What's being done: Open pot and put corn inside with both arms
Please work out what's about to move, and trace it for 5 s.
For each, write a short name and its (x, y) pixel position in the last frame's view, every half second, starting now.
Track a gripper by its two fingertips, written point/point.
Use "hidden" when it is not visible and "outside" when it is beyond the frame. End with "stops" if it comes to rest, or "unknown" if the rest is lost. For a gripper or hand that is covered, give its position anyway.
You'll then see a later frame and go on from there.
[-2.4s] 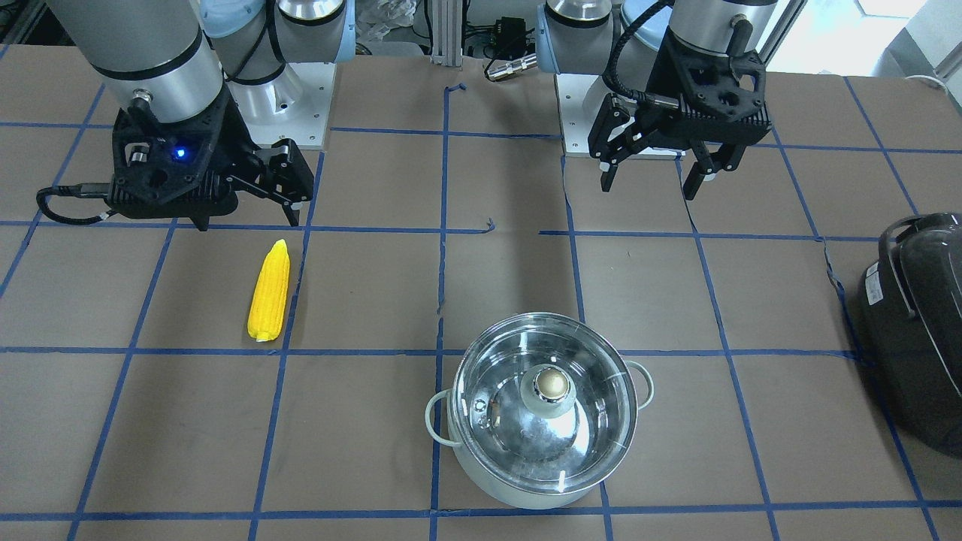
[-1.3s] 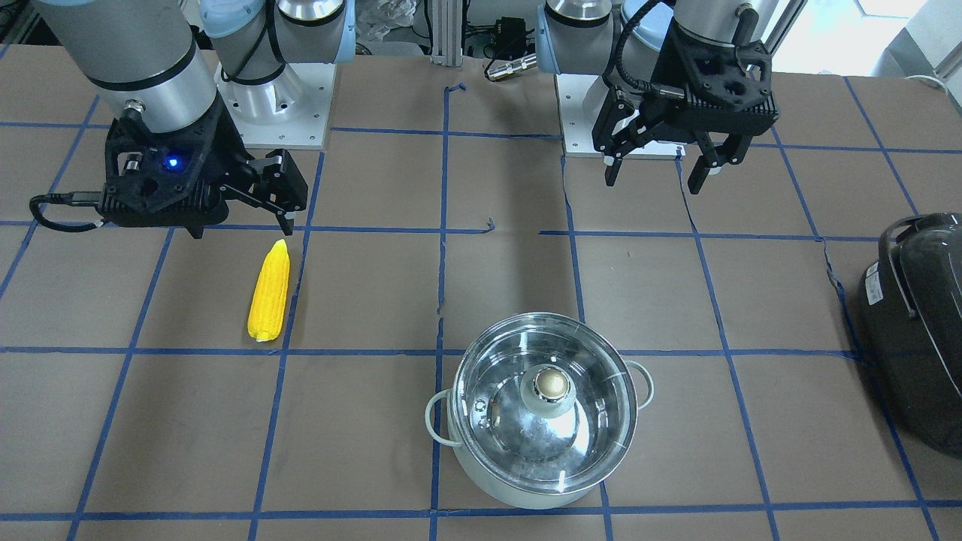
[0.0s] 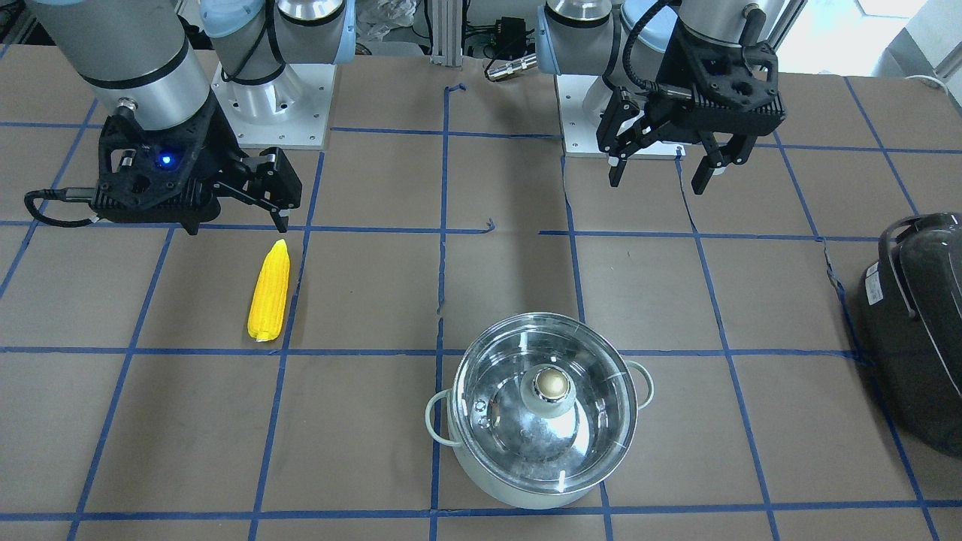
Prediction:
robot's left gripper: (692, 190)/(616, 183) (693, 188)/(617, 182) (695, 188)/(619, 182) (695, 187)/(619, 181) (697, 186)/(621, 181) (694, 207)/(618, 201) (674, 312)/(600, 307) (610, 393)/(542, 392) (589, 401)/(529, 400) (577, 392)/(517, 392) (563, 391)/(520, 390)

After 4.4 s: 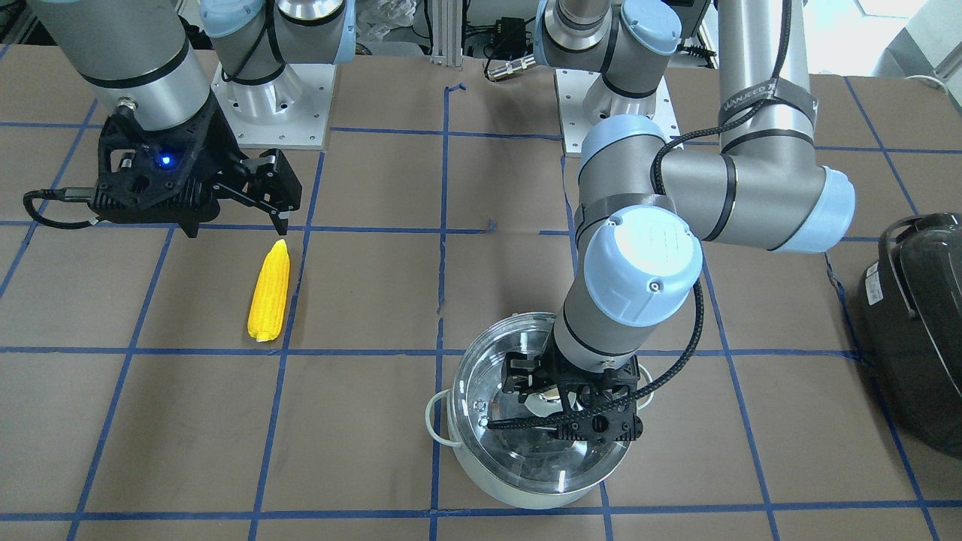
yellow corn cob: (269, 292) (269, 292) (269, 292) (269, 292) (269, 292) (269, 292) (269, 292) (269, 292) (274, 299) (286, 319) (309, 340)
glass pot lid: (544, 401) (555, 407) (567, 413) (632, 411) (717, 407) (754, 399) (737, 389) stops
robot's left gripper: (581, 395)/(521, 394) (567, 391)/(516, 389) (577, 396)/(539, 393) (721, 420)/(681, 412) (801, 413)/(766, 403) (774, 391)/(743, 384) (762, 383)/(727, 375) (790, 374)/(730, 358) (831, 278)/(760, 262) (783, 199)/(705, 192) (725, 188)/(647, 181)
robot's right gripper: (284, 228)/(203, 230) (284, 227)/(203, 230) (285, 226)/(204, 228) (282, 228)/(201, 230) (274, 261)/(199, 261) (273, 285)/(210, 284) (285, 296)/(231, 295) (295, 304)/(245, 302) (283, 307)/(259, 307) (282, 325)/(260, 325) (322, 356)/(296, 355)

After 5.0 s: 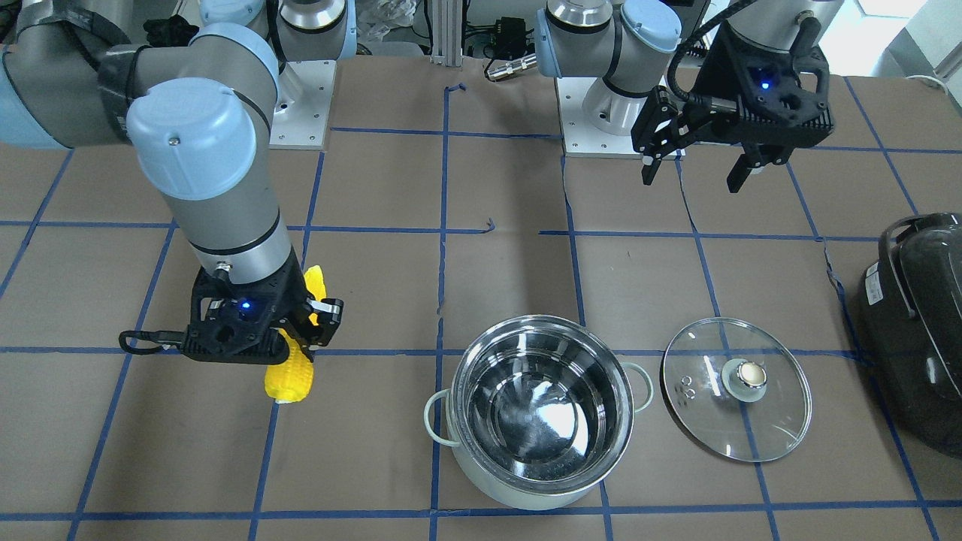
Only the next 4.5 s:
yellow corn cob: (298, 337) (414, 371) (528, 406) (530, 410) (533, 413) stops
robot's left gripper: (727, 188)/(649, 181) (722, 194)/(645, 187) (727, 197)/(651, 191) (733, 192)/(656, 187) (739, 191)/(662, 187) (739, 189)/(662, 184) (754, 215)/(678, 212) (743, 307)/(672, 304) (717, 255)/(646, 255) (706, 206)/(633, 203)
robot's right gripper: (313, 352)/(288, 351) (449, 402)/(422, 402) (540, 414)/(513, 416) (560, 425)/(534, 428) (565, 417)/(532, 420) (581, 404)/(511, 412) (497, 382)/(422, 389) (354, 279)/(273, 279) (324, 192)/(241, 196) (300, 189)/(217, 199)

